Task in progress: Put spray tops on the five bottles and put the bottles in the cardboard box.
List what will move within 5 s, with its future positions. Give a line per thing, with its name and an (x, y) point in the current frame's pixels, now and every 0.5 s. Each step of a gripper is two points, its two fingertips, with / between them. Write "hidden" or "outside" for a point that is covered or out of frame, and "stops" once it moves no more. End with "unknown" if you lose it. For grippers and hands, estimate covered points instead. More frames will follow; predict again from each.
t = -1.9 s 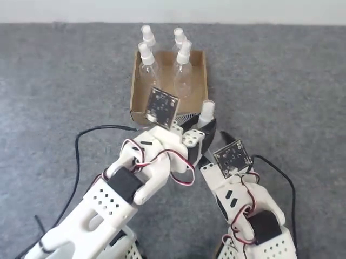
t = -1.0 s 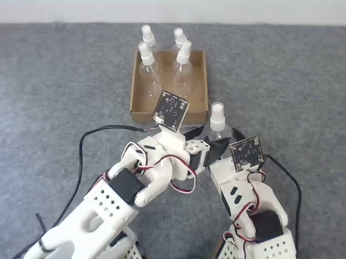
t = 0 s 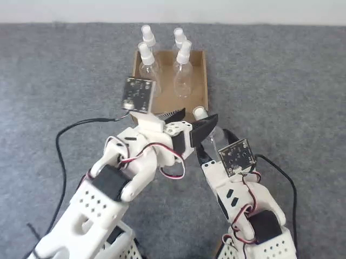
clear spray bottle with white top: (212, 137) (212, 137) (215, 134) (219, 126) (221, 120) (214, 110) (200, 97) (196, 98) (192, 101) (188, 106) (186, 109)
left gripper: (185, 108)/(218, 114) (175, 106)/(204, 117) (155, 112)/(184, 122) (140, 121)/(169, 128) (140, 122)/(168, 128) (139, 123)/(167, 128) (139, 124)/(167, 128) (140, 124)/(171, 130) (140, 124)/(173, 132) (139, 123)/(172, 131) (138, 123)/(170, 131)
right gripper: (197, 140)/(223, 129) (198, 140)/(223, 129) (200, 134)/(225, 124) (202, 121)/(230, 112) (202, 112)/(234, 104) (194, 103)/(227, 97) (181, 95)/(212, 91) (178, 96)/(210, 92) (174, 99)/(206, 95) (169, 105)/(201, 98) (167, 107)/(199, 99)

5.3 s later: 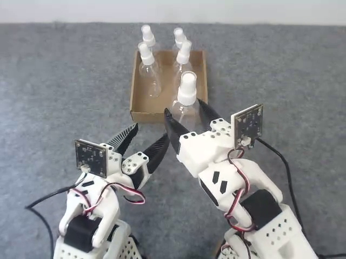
clear spray bottle with white top: (185, 110) (172, 117) (167, 123) (182, 112) (188, 100) (190, 91) (192, 86) (192, 90) (193, 89) (194, 89) (195, 88)
left gripper: (138, 123)/(169, 132) (148, 127)/(174, 143) (146, 126)/(173, 141) (133, 122)/(167, 130) (97, 127)/(129, 124) (82, 128)/(113, 121) stops
right gripper: (166, 108)/(197, 98) (154, 115)/(185, 106) (149, 120)/(183, 110) (165, 108)/(199, 101) (169, 96)/(201, 88) (173, 87)/(201, 81) (178, 81)/(204, 77) (179, 87)/(205, 83) (180, 87)/(206, 84) (182, 86)/(208, 84) (183, 88)/(212, 86)

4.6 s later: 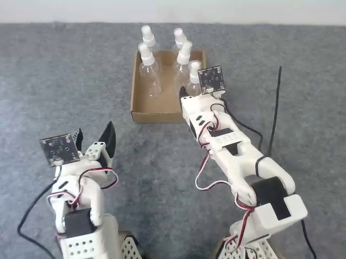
left gripper: (80, 128)/(111, 121) (80, 128)/(111, 121) (80, 128)/(111, 121) (80, 127)/(111, 120) (80, 127)/(111, 120) (80, 126)/(111, 119) (80, 126)/(111, 119) (81, 126)/(109, 119) (85, 124)/(106, 119) (90, 126)/(105, 123) (101, 139)/(116, 137)
right gripper: (182, 86)/(209, 84) (184, 88)/(213, 86) (185, 92)/(214, 89) (185, 93)/(214, 90) (184, 93)/(214, 90) (186, 95)/(215, 92) (191, 109)/(220, 106) (197, 126)/(221, 122) (204, 135)/(218, 133) (211, 145)/(217, 145) (214, 157)/(221, 156)

